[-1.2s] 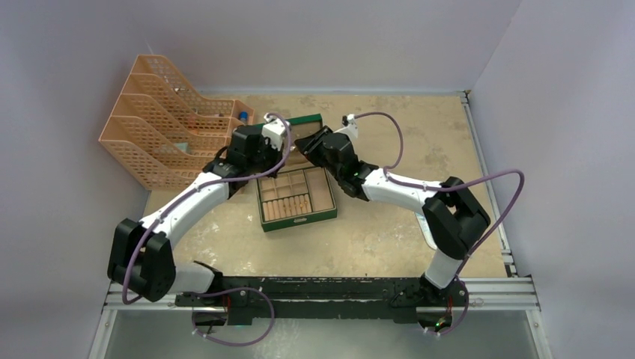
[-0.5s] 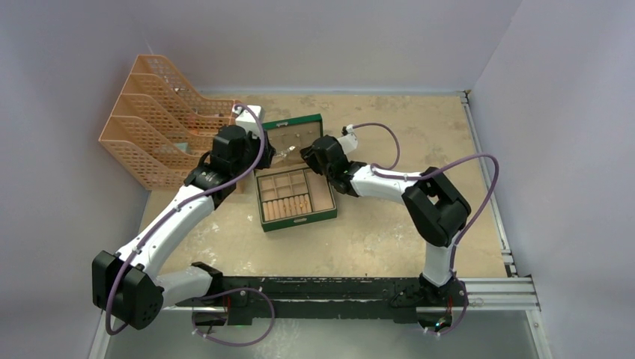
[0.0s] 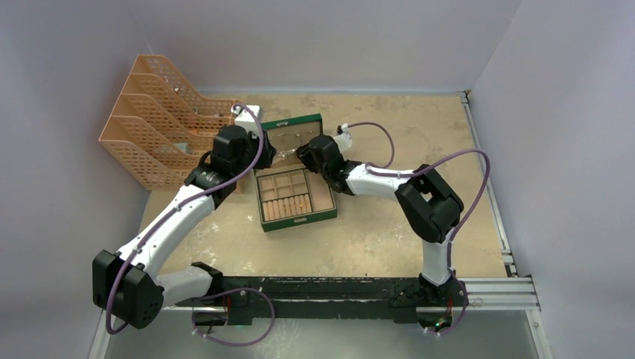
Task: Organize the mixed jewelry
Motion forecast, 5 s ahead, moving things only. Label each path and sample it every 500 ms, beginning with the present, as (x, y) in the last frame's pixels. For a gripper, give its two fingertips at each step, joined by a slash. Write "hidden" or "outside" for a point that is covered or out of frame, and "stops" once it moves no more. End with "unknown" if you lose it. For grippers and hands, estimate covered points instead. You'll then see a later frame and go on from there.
robot's left gripper: (270, 149)/(275, 150) (269, 151)/(276, 150) (268, 152)/(279, 150) (280, 156)/(290, 154) (284, 155)/(292, 153) (283, 153)/(292, 152) (277, 140)/(287, 138) (251, 124)/(272, 121) (236, 119)/(256, 113) (247, 135)/(260, 130) (242, 150)/(255, 146)
robot's right gripper: (298, 149)/(302, 153) (297, 150)/(302, 155) (295, 150)/(295, 151) (298, 157)/(298, 157) (299, 158)/(299, 158) (301, 155)/(301, 155) (302, 143)/(307, 148) (318, 130)/(334, 139) (320, 103)/(335, 109) (318, 120)/(327, 122) (323, 137)/(332, 138)

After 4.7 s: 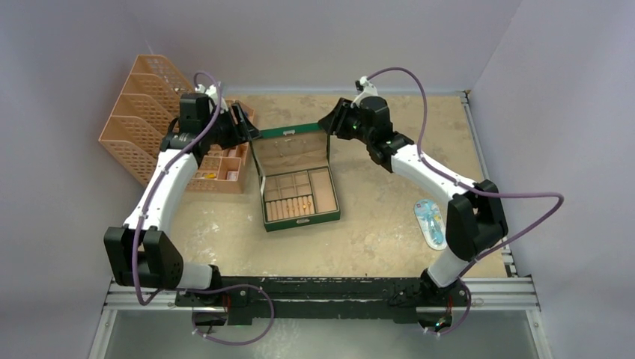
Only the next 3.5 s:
green jewelry box: (295, 177) (296, 186) (298, 194) stops
robot's left gripper: (247, 138)/(260, 133) (240, 153)/(253, 150) (245, 178)/(257, 173) (254, 193)/(265, 187) (257, 208)/(264, 204) (261, 205)/(267, 202) (222, 163)/(244, 159) (175, 169)/(208, 164)
robot's right gripper: (319, 124)/(328, 125) (325, 142)/(333, 143) (336, 175)/(343, 175) (335, 180)/(347, 180) (333, 194)/(341, 194) (334, 192)/(340, 192) (376, 140)/(398, 144) (425, 118)/(454, 130)

